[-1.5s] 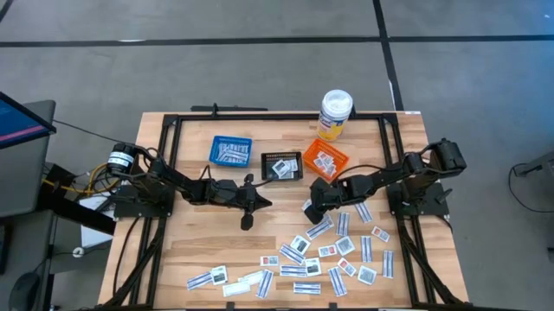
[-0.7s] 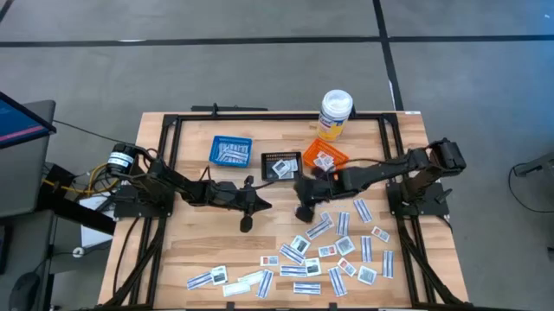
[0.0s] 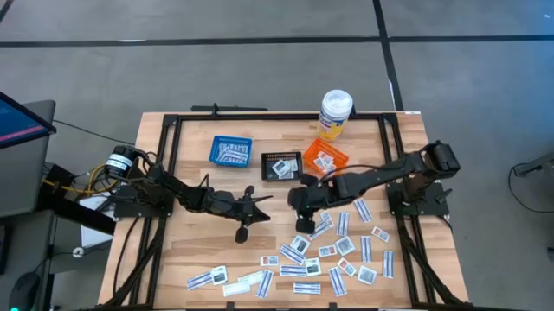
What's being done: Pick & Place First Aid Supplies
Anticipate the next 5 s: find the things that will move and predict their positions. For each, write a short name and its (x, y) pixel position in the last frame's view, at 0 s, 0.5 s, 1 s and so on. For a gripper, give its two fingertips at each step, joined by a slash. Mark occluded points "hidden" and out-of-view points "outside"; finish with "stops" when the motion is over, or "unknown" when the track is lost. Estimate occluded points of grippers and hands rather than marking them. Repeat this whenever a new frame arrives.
robot's left gripper: (270, 219)/(270, 219) (269, 219)/(269, 220) (269, 219)/(269, 220) (269, 219)/(269, 220) (269, 217)/(269, 218) (272, 200)/(272, 204) (272, 197)/(273, 202) (272, 196)/(273, 200) stops
robot's right gripper: (293, 207)/(293, 204) (298, 213)/(299, 205) (302, 212)/(302, 206) (301, 210)/(301, 210) (281, 201)/(281, 201) (273, 196)/(274, 196) stops

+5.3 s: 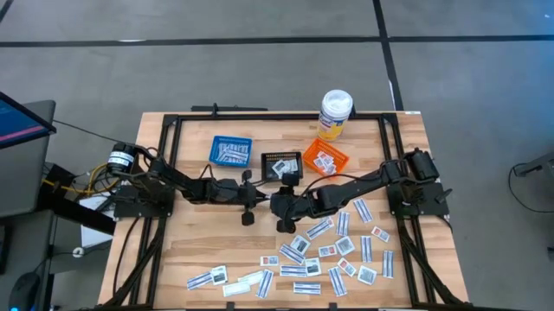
white square wipe packet with dark label: (269, 199) (268, 203) (267, 206) (267, 209) (267, 208) (267, 207) (267, 206) (270, 204) (270, 203) (279, 189) (290, 172)
robot's left gripper: (271, 198)/(271, 199) (270, 203)/(270, 203) (270, 208)/(270, 209) (269, 211)/(268, 211) (268, 208)/(268, 208) (268, 206)/(268, 207) (269, 206)/(268, 207) (271, 203)/(271, 203) (271, 201)/(271, 202) (265, 178)/(267, 184) (270, 194)/(271, 201)
robot's right gripper: (272, 203)/(272, 196) (271, 212)/(272, 200) (272, 211)/(273, 200) (273, 210)/(274, 199) (273, 206)/(273, 205) (275, 204)/(275, 204) (271, 206)/(271, 200) (270, 204)/(270, 197) (270, 200)/(270, 200) (288, 182)/(288, 182) (295, 151)/(295, 151)

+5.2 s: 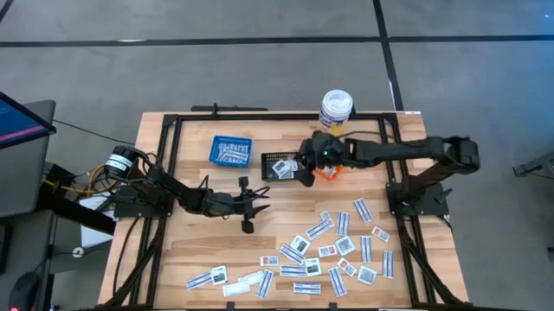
white square wipe packet with dark label: (294, 165) (280, 168) (275, 168) stops
small white packet with red label: (269, 261) (269, 261) (269, 261) (269, 261) (269, 261) (271, 252) (275, 236) (279, 220) (277, 214) stops
robot's left gripper: (270, 198)/(270, 205) (270, 195)/(271, 202) (271, 215)/(270, 222) (261, 255)/(257, 262) (266, 261)/(261, 266) (264, 251)/(260, 257) (267, 256)/(263, 260) (271, 227)/(269, 231) (272, 210)/(270, 215) (260, 209)/(260, 213) (268, 211)/(268, 216)
robot's right gripper: (293, 158)/(293, 158) (282, 167)/(282, 164) (286, 170)/(288, 162) (294, 193)/(294, 183) (297, 202)/(297, 194) (299, 203)/(300, 194) (300, 203)/(301, 194) (297, 203)/(298, 194) (291, 203)/(293, 196) (281, 210)/(284, 203) (279, 212)/(283, 206)

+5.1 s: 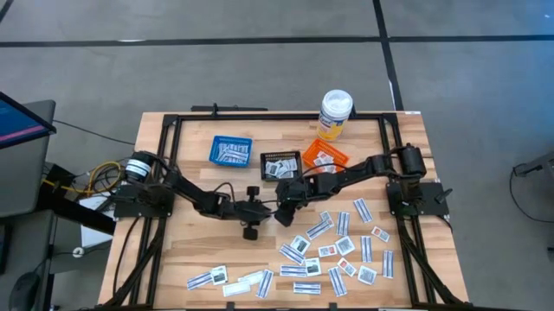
robot's left gripper: (270, 210)/(269, 215) (272, 208)/(272, 213) (272, 209)/(272, 213) (275, 217)/(274, 224) (277, 208)/(277, 216) (278, 205)/(278, 214) (278, 209)/(278, 212) (273, 209)/(273, 209) (273, 211)/(273, 211) (273, 204)/(273, 204) (273, 206)/(273, 207)

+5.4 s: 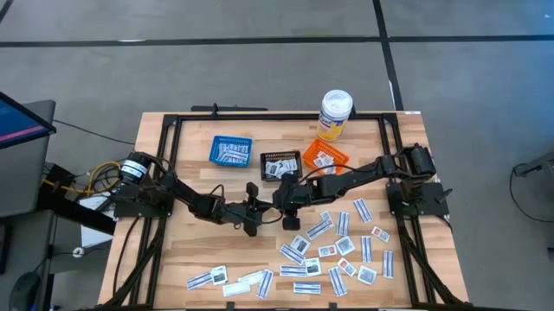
robot's right gripper: (276, 207)/(276, 205) (276, 207)/(276, 203) (274, 207)/(275, 203) (275, 207)/(275, 207) (283, 196)/(283, 196) (296, 195)/(296, 195) (290, 202)/(291, 198) (281, 203)/(282, 197) (281, 207)/(282, 203) stops

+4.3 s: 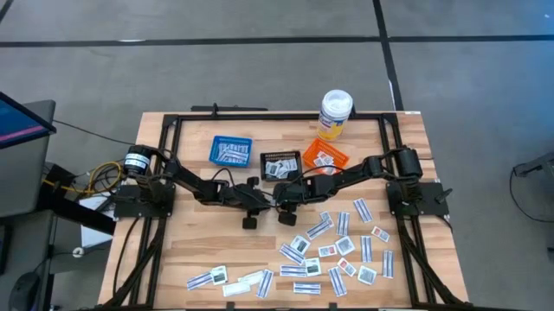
small white packet with red label: (274, 205) (274, 206) (274, 208) (275, 204) (274, 203) (284, 200) (297, 190) (307, 178) (318, 166) (322, 161) (323, 161)
robot's left gripper: (270, 203)/(269, 207) (269, 206)/(269, 206) (275, 213)/(275, 213) (271, 211)/(271, 211) (272, 208)/(272, 209) (272, 207)/(272, 209) (272, 206)/(272, 209) (272, 206)/(272, 209) (272, 208)/(272, 210) (259, 239)/(257, 246) (227, 260)/(224, 268)
robot's right gripper: (281, 208)/(281, 203) (281, 208)/(282, 203) (278, 218)/(278, 213) (273, 209)/(273, 204) (273, 209)/(273, 208) (279, 203)/(279, 203) (326, 162)/(326, 162) (322, 163)/(323, 161) (321, 167)/(322, 165) (313, 192)/(313, 189) (301, 193)/(301, 189)

